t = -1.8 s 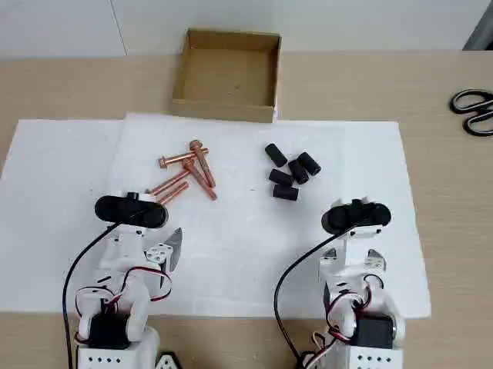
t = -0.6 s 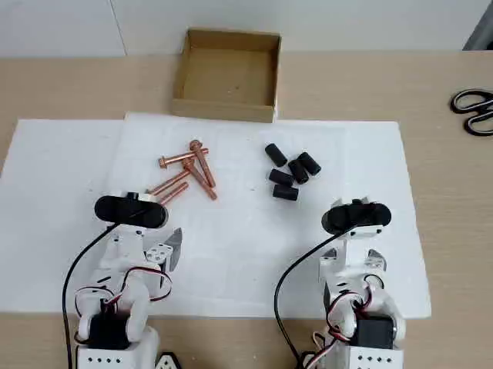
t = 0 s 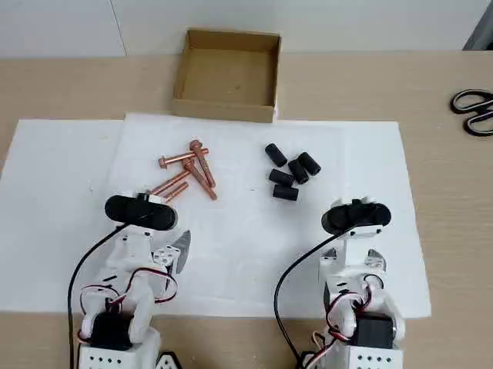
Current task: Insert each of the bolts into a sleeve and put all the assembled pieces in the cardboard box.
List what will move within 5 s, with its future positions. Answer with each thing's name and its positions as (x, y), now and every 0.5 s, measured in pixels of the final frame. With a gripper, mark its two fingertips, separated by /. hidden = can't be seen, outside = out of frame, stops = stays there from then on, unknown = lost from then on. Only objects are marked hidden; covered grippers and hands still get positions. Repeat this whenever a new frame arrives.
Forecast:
black sleeve: (285, 192) (285, 192) (285, 192) hidden hidden hidden (287, 198) (285, 199) (284, 200) (282, 200) (281, 207)
left gripper: (152, 222)/(189, 230) (142, 217)/(179, 222) (110, 201)/(150, 203) (93, 189)/(130, 185) (76, 180)/(111, 172) (79, 184)/(113, 178) (81, 185)/(115, 180) (81, 185)/(115, 180) (81, 185)/(115, 180) (81, 185)/(115, 180) (108, 174)/(141, 168)
right gripper: (336, 244)/(371, 248) (336, 246)/(373, 244) (377, 221)/(433, 214) (320, 208)/(353, 191) (269, 198)/(283, 174) (260, 198)/(276, 175) (263, 194)/(278, 171) (264, 192)/(278, 171) (266, 190)/(278, 172) (267, 187)/(277, 172) (275, 177)/(287, 163)

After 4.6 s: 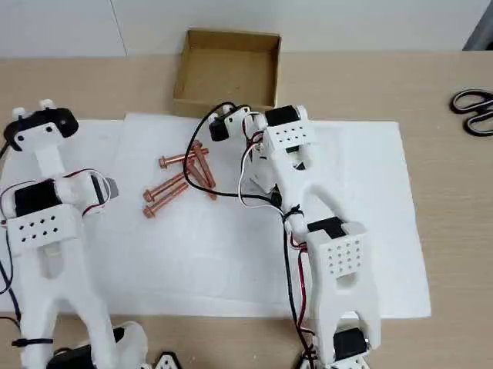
copper bolt: (203, 163) (203, 163) (203, 163) (203, 163) (206, 164) (208, 164) (208, 145) (207, 120) (193, 98) (199, 99) (230, 117)
black sleeve: hidden hidden hidden hidden hidden hidden hidden (329, 149) (312, 160) (295, 180) (289, 203)
black sleeve: (282, 201) (281, 209) (280, 217) (280, 223) stops
left gripper: (81, 185)/(115, 180) (115, 171)/(148, 166) (149, 157)/(180, 151) (178, 147)/(207, 141) (186, 153)/(210, 146) (195, 158)/(213, 151) (198, 139)/(213, 135) (200, 114)/(213, 113) (186, 93)/(200, 93) (192, 94)/(207, 94) (223, 110)/(237, 111)
right gripper: (267, 187)/(277, 172) (277, 174)/(289, 161) (287, 162)/(300, 150) (295, 152)/(310, 142) (296, 153)/(310, 142) (296, 154)/(311, 143) (304, 154)/(321, 144) (313, 155)/(333, 145) (304, 167)/(323, 157) (290, 184)/(307, 175) (281, 200)/(298, 195)

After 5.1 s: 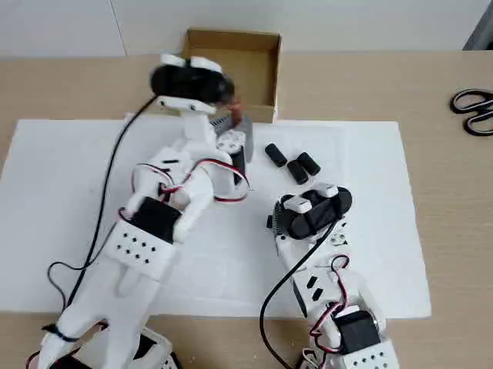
copper bolt: (236, 121) (253, 143) (269, 166) (274, 175) (271, 170) (272, 173) (270, 176) (269, 181) (270, 189) hidden hidden
left gripper: (230, 114)/(243, 115) (246, 137)/(261, 138) (263, 161)/(279, 162) (268, 170)/(285, 172) (265, 165)/(282, 166) (265, 169)/(283, 170) (262, 171)/(280, 171) (261, 176)/(279, 176) (264, 185)/(280, 185) (258, 187)/(281, 190) (249, 187)/(282, 194)
right gripper: (279, 203)/(297, 198) (277, 207)/(295, 202) (276, 211)/(293, 205) stops

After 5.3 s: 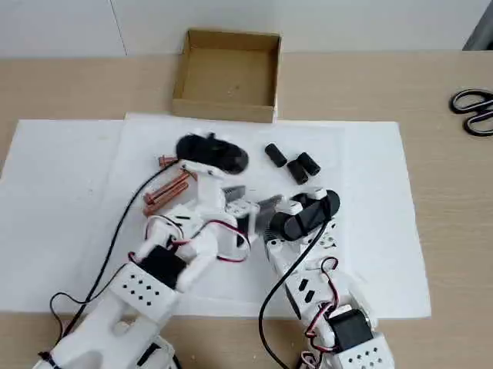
copper bolt: hidden (283, 213) hidden hidden hidden hidden (255, 86) stops
left gripper: (244, 187)/(283, 196) (153, 173)/(190, 176) (95, 190)/(131, 186) (85, 203)/(121, 198) (85, 205)/(121, 200) (115, 206)/(150, 205) (152, 207)/(185, 212) (167, 207)/(200, 214) stops
right gripper: (273, 214)/(291, 207) (277, 212)/(294, 206) (281, 133)/(301, 127) (257, 64)/(273, 60) (245, 69)/(266, 64) (253, 46)/(285, 43) (263, 13)/(308, 12) (277, 0)/(331, 0) (289, 0)/(349, 0) (297, 32)/(358, 25) (297, 131)/(342, 116)

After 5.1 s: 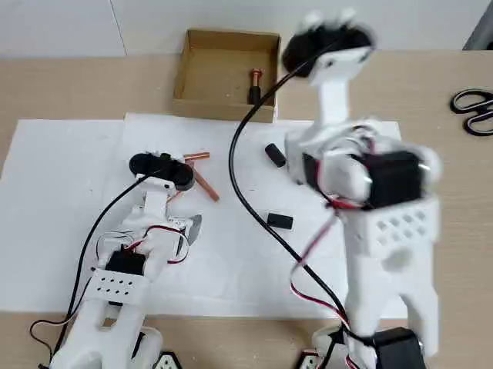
black sleeve: (280, 223) (280, 223) (280, 223) (280, 223) (280, 223) (282, 219) (287, 209) (299, 203) (303, 201) stops
left gripper: (168, 207)/(201, 214) (157, 205)/(191, 210) (83, 199)/(120, 192) (78, 211)/(114, 199) (77, 214)/(112, 201) (76, 211)/(112, 199) (75, 204)/(110, 194) (147, 169)/(181, 166) (180, 163)/(210, 155) (186, 173)/(212, 156) (190, 176)/(214, 166)
right gripper: (297, 157)/(337, 141) (277, 195)/(300, 175) (273, 221)/(291, 195) (267, 223)/(286, 199) (268, 226)/(284, 207) (271, 223)/(285, 208) (276, 213)/(290, 199) (287, 207)/(302, 194) (292, 205)/(307, 193) stops

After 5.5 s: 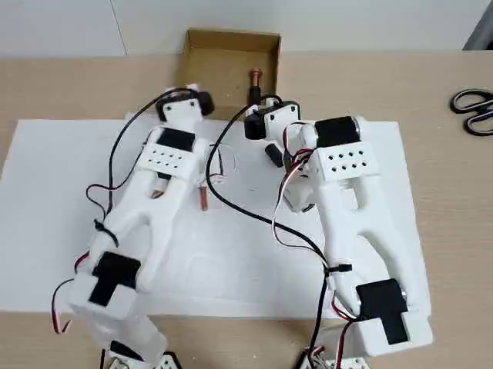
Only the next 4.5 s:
copper bolt: (203, 186) (200, 201) (198, 201) (196, 201) (195, 199) (194, 197) (190, 179) (193, 162) (219, 158) (250, 174)
black sleeve: (303, 202) (303, 202) (303, 202) (303, 202) hidden hidden (330, 195) (331, 200) (294, 205) (274, 213)
left gripper: (193, 178)/(216, 177) (196, 193)/(210, 195) (194, 190)/(207, 192) (193, 187)/(205, 188) (192, 184)/(204, 185) (192, 181)/(204, 183) (186, 159)/(200, 160) (186, 141)/(201, 141) (206, 139)/(223, 138) (239, 153)/(255, 153)
right gripper: (292, 207)/(307, 194) (292, 207)/(307, 194) (292, 207)/(307, 194) (292, 207)/(307, 194) (292, 205)/(308, 193) (293, 203)/(310, 191) (310, 196)/(332, 186) (318, 201)/(341, 192) (284, 209)/(303, 201) (263, 217)/(282, 209)

